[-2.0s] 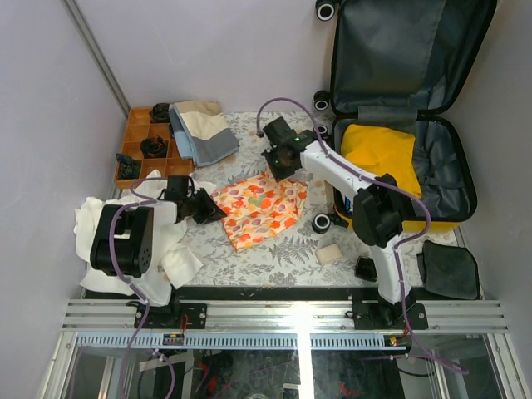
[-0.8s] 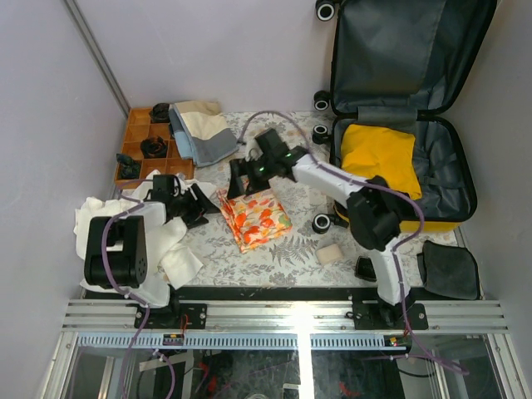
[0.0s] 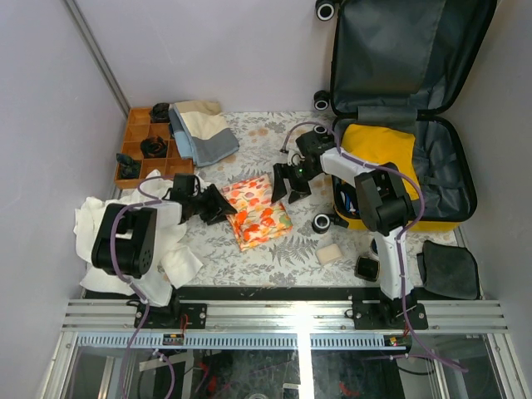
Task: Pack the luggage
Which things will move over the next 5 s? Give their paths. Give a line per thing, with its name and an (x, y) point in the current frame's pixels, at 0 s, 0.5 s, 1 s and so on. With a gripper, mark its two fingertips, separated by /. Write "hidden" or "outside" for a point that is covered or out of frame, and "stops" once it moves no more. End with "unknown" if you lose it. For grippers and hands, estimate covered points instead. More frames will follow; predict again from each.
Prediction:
orange floral cloth: (256, 212) (261, 209) (277, 200) (342, 170) (399, 145) (415, 149) (423, 151) stops
beige and blue striped cloth: (203, 134) (203, 134) (203, 134) (203, 134) (203, 134) (203, 134) (203, 134) (203, 134) (204, 134) (220, 148) (256, 194)
robot's left gripper: (229, 216)/(236, 211) (240, 208)/(243, 206) (222, 205)/(241, 196) (221, 199)/(243, 193) (223, 198)/(244, 193) (221, 197)/(243, 194) (216, 181)/(240, 181) (193, 144)/(219, 147) (205, 138)/(226, 142) (232, 159)/(249, 167) (260, 213)/(268, 228)
robot's right gripper: (272, 202)/(288, 203) (268, 202)/(273, 204) (281, 189)/(281, 189) (330, 165)/(330, 165) (405, 139)/(405, 139) (430, 150)/(430, 150) (426, 152)/(447, 143) (426, 128)/(454, 119) (411, 117)/(437, 113) (405, 119)/(430, 118) (375, 129)/(398, 125)

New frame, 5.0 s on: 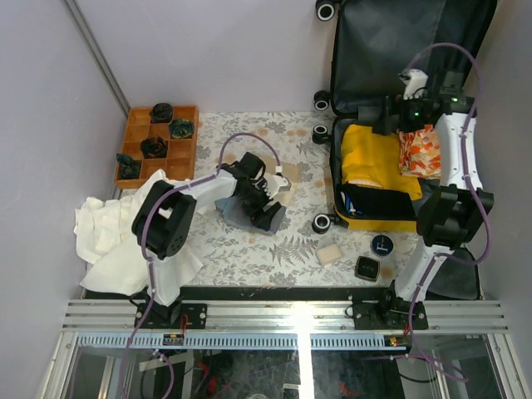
beige and blue striped cloth: (258, 198) (256, 204) (256, 204) (254, 204) (256, 201) (291, 151) (369, 146) (380, 157) stops
robot's left gripper: (259, 215)/(268, 229) (240, 176)/(257, 183) (221, 185)/(240, 188) (229, 198)/(240, 199) (242, 196)/(242, 196) (272, 149)/(272, 150) (347, 150)/(347, 150) (354, 159)/(360, 162) (323, 130)/(345, 144) (277, 149)/(298, 166) (265, 157)/(287, 175)
robot's right gripper: (372, 131)/(394, 127) (313, 166)/(330, 162) (283, 199)/(304, 199) (279, 211)/(289, 211) (285, 201)/(285, 201) (322, 149)/(322, 149) (399, 137)/(399, 137) (406, 150)/(406, 150) (397, 140)/(422, 137) (402, 145)/(429, 135) (411, 243)/(438, 236)

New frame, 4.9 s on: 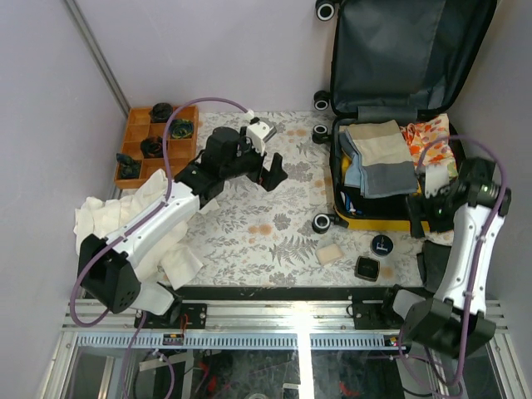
dark grey pouch: (449, 270) (449, 270) (449, 270) (449, 270) (449, 261) (455, 238) (461, 214) (452, 207) (444, 200) (437, 194) (438, 194)
robot's left gripper: (265, 156)/(287, 175) (259, 160)/(282, 177) (256, 158)/(278, 174) (257, 156)/(280, 171) (258, 155)/(281, 169) (260, 155)/(282, 170) (258, 140)/(281, 154) (256, 136)/(279, 148) (255, 133)/(278, 144) (252, 136)/(275, 148) (251, 173)/(269, 190)
robot's right gripper: (412, 235)/(440, 227) (408, 270)/(434, 264) (412, 267)/(433, 261) (421, 266)/(430, 262) (430, 255)/(430, 255) (457, 205)/(457, 205) (484, 201)/(484, 201) (465, 191)/(465, 191) (438, 178)/(438, 178) (427, 165)/(439, 178) (398, 155)/(425, 154)

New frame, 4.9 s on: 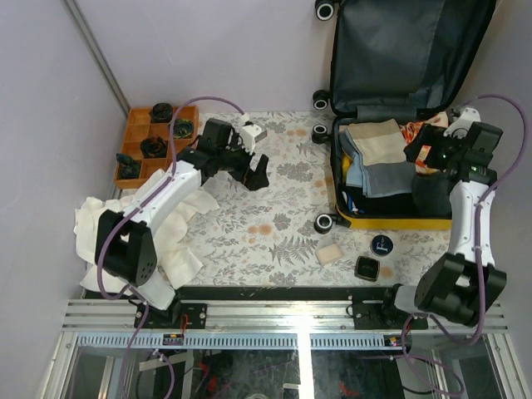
small beige case: (329, 254) (329, 254) (329, 254) (329, 254) (334, 221) (389, 177) (412, 201) (413, 203) hidden (413, 203) (413, 203)
robot's left gripper: (250, 167)/(268, 183) (251, 186)/(268, 206) (229, 174)/(249, 194) (229, 174)/(249, 195) (230, 175)/(250, 196) (233, 173)/(253, 191) stops
robot's right gripper: (405, 149)/(433, 154) (347, 211)/(358, 190) (333, 256)/(328, 230) (330, 261)/(323, 244) (328, 246)/(325, 233) (388, 175)/(395, 166) (411, 201)/(422, 194) (398, 191)/(414, 177) (355, 241)/(361, 219) (355, 268)/(356, 244) (365, 282)/(364, 255)

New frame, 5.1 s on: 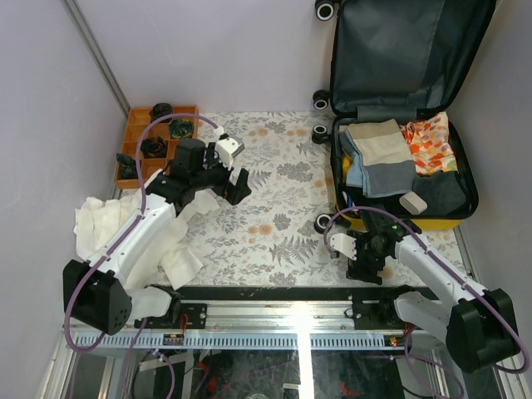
black square compact: (367, 268) (362, 263) (353, 228) (374, 188) (379, 194) (384, 199) (386, 202) (386, 202) (386, 202) hidden hidden
round navy tin: hidden hidden (382, 245) (382, 245) hidden hidden hidden hidden hidden hidden (375, 197)
robot's left gripper: (230, 172)/(251, 190) (231, 174)/(252, 191) (232, 174)/(253, 191) (233, 172)/(254, 189) (233, 171)/(254, 188) (235, 172)/(255, 189) (235, 172)/(256, 188) (236, 170)/(257, 187) (237, 168)/(257, 185) stops
robot's right gripper: (364, 280)/(364, 253) (363, 279)/(363, 258) (339, 236)/(344, 214) (371, 196)/(385, 183) (376, 203)/(395, 189) (373, 246)/(382, 224) (380, 270)/(382, 244) (382, 260)/(382, 236) (379, 266)/(377, 243) (372, 267)/(370, 248) (370, 199)/(379, 182)

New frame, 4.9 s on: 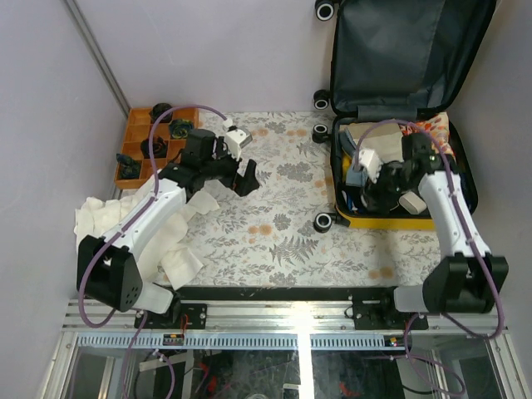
orange floral cloth: (428, 145) (428, 145) (428, 145) (428, 145) (428, 145) (428, 145) (418, 148) (360, 164) (334, 169) stops
beige and blue striped cloth: (379, 159) (379, 159) (379, 159) (379, 159) (379, 159) (379, 159) (367, 159) (303, 160) (277, 160) stops
dark grey pouch: (438, 194) (438, 194) (438, 194) (438, 194) (438, 194) (438, 194) (423, 197) (342, 210) (309, 213) stops
small beige case: (413, 203) (412, 203) (412, 203) (412, 203) (412, 203) (412, 203) (397, 204) (311, 210) (278, 210) stops
black square compact: hidden (386, 202) (386, 202) (386, 202) (386, 202) (386, 202) (370, 202) (285, 200) (254, 199) stops
round navy tin: (374, 198) (384, 188) (387, 186) (387, 186) (387, 186) (387, 186) (372, 186) (295, 186) (263, 185) stops
yellow suitcase: (404, 113) (404, 113) (404, 113) (404, 113) (404, 113) (404, 113) (394, 114) (339, 118) (305, 122) (298, 124) (285, 160)
robot's left gripper: (239, 168)/(259, 184) (244, 153)/(265, 167) (245, 153)/(266, 167) (244, 153)/(265, 166) (260, 136)/(282, 148) (313, 144)/(338, 153) (299, 142)/(319, 147) (235, 139)/(254, 139) (213, 141)/(240, 140) (198, 128)/(223, 125) (169, 129)/(194, 124)
robot's right gripper: (369, 207)/(376, 189) (378, 173)/(395, 155) (399, 72)/(429, 60) (410, 56)/(436, 56) (405, 83)/(430, 81) (425, 112)/(454, 108) (423, 124)/(452, 120) (424, 111)/(450, 110) (394, 83)/(416, 79) (379, 86)/(393, 79) (369, 136)/(380, 126)

